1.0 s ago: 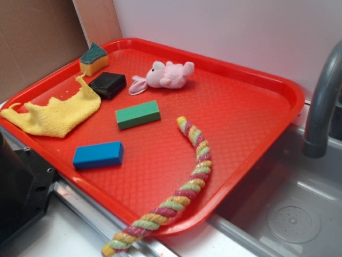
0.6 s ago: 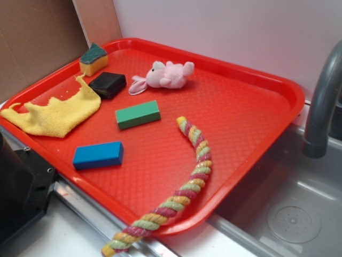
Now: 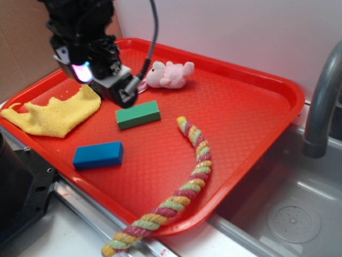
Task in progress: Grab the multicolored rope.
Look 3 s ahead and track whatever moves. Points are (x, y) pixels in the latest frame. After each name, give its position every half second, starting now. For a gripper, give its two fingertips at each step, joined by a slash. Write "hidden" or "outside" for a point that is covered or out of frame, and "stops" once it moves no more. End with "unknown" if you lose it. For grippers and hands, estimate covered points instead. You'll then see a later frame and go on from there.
multicolored rope: (183, 197) (183, 197) (183, 197) (180, 192) (163, 178) (153, 173) (148, 169)
robot's right gripper: (92, 87)/(123, 105) (141, 135)/(161, 161) (187, 168)/(209, 203) (198, 169)/(221, 202) (170, 160)/(190, 189) (174, 166)/(190, 187) (161, 152)/(171, 163)

